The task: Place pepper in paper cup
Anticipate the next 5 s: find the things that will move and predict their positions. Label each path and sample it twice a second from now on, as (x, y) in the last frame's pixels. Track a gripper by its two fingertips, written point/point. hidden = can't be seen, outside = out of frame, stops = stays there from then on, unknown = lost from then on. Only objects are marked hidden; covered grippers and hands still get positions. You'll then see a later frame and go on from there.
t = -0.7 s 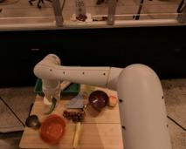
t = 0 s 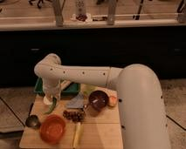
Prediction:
green chili pepper: (52, 106) (50, 106) (53, 110) (66, 116) (69, 118) stops
robot's right gripper: (57, 104)/(49, 105) (58, 104)/(48, 105) (61, 103)/(44, 104) (62, 102)/(45, 104) (62, 102)/(46, 104) (66, 102)/(45, 104) stops

